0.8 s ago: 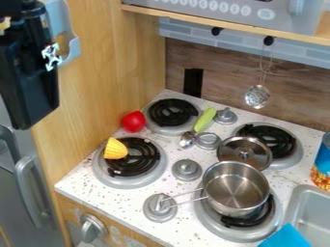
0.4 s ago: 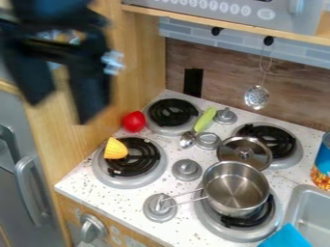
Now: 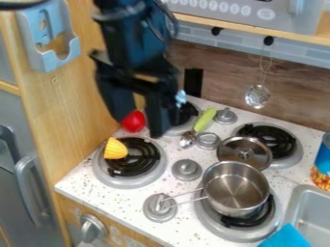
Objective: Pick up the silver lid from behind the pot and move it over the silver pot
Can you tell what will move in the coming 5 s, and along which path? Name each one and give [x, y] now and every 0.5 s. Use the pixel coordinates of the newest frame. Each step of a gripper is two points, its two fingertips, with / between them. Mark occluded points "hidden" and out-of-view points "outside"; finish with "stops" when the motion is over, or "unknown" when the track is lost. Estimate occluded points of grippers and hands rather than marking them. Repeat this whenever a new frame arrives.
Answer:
black robot gripper: [121, 121]/[157, 137] [132, 126]/[167, 142] [162, 133]/[188, 151] [192, 131]/[214, 147] [202, 127]/[229, 140] [211, 131]/[238, 143] [221, 135]/[247, 147] [228, 139]/[254, 151] [230, 147]/[254, 159] [235, 152]/[251, 161] [238, 155]/[248, 160]

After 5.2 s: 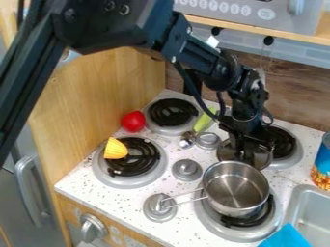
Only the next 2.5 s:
silver lid: [244, 154] [250, 145] [254, 135] [254, 133] [240, 145] [232, 158]
black robot gripper: [239, 155]/[249, 160] [244, 146]/[254, 151] [247, 136]/[258, 141] [246, 133]/[257, 138] [234, 145]/[244, 151] [225, 158]/[235, 163]

